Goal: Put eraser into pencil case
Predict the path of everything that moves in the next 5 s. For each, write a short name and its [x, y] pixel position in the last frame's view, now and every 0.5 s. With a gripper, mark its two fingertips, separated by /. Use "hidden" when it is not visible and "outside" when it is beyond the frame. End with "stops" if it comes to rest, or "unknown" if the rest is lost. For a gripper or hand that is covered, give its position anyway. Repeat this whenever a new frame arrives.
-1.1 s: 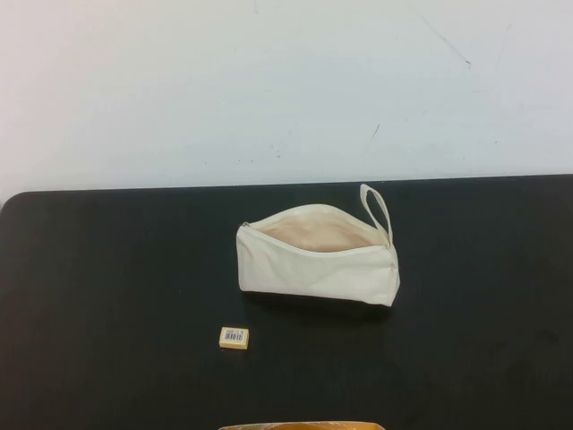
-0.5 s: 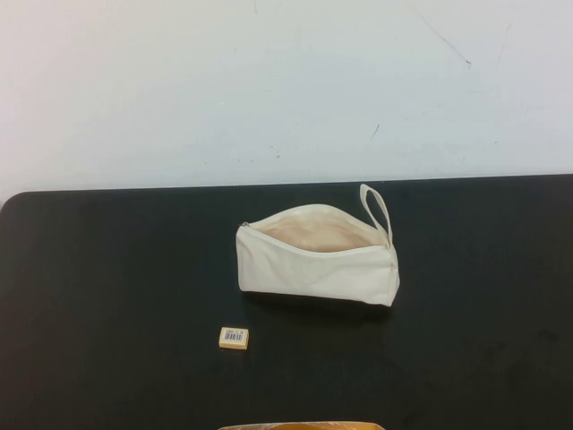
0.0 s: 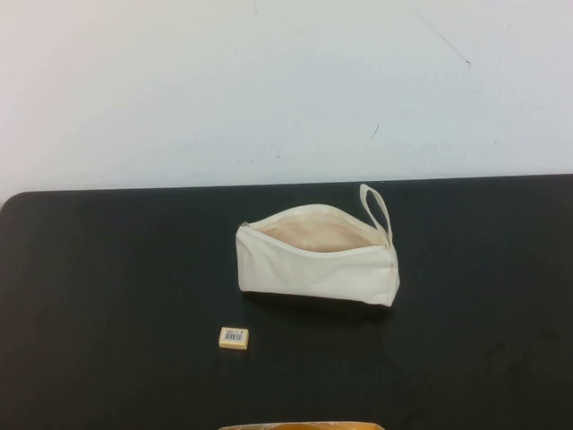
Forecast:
small yellow eraser with barcode: [234, 338] [234, 338] [234, 338] [234, 338] [234, 338] [234, 338] [232, 340] [234, 283] hidden hidden hidden
robot's left gripper: outside outside outside [71, 302]/[71, 302] [228, 295]/[239, 299] [215, 319]/[258, 334] [230, 335]/[260, 344] [221, 329]/[244, 339] [292, 172]/[318, 176] [297, 196]/[335, 203] [279, 40]/[282, 41]

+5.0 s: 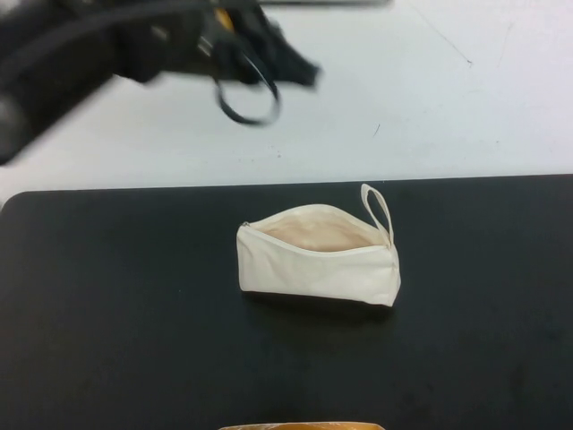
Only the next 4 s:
robot's left gripper: [279, 40]/[282, 41] outside [53, 202]/[53, 202] [61, 282]/[62, 282] outside outside outside outside outside

